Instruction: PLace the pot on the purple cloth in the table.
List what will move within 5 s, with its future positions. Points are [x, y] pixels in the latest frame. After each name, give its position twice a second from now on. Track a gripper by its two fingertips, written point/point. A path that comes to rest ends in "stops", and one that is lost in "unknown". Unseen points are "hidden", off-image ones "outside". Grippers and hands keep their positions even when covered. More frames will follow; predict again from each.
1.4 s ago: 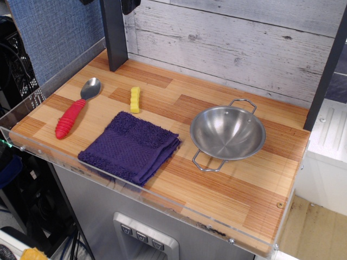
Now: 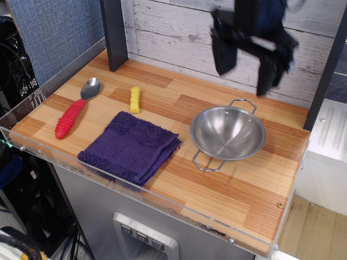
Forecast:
steel pot with two handles: [228, 134] [228, 134] [229, 134] [233, 134] [230, 130] [229, 84] [181, 47] [134, 96] [121, 121] [117, 133] [122, 138]
black robot gripper: [223, 74]/[262, 95] [231, 111]/[265, 136] [237, 138]/[266, 162] [242, 147]/[263, 167] [245, 146]/[256, 159] [245, 88]/[257, 98] [201, 44]/[212, 54] [152, 102]/[162, 111] [137, 130]/[146, 140] [134, 143]/[141, 153] [143, 138]/[163, 154]

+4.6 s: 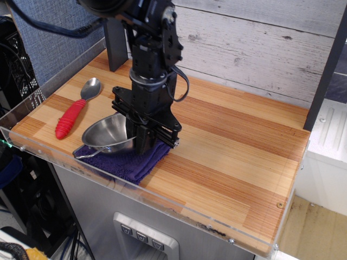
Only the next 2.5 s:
steel pot with two handles: [117, 134] [124, 139] stops
black robot gripper: [133, 145]/[141, 154] [145, 137]/[168, 153] [143, 91]/[176, 110] [138, 48]/[178, 68] [140, 53]/[180, 72] [142, 58]/[181, 75]

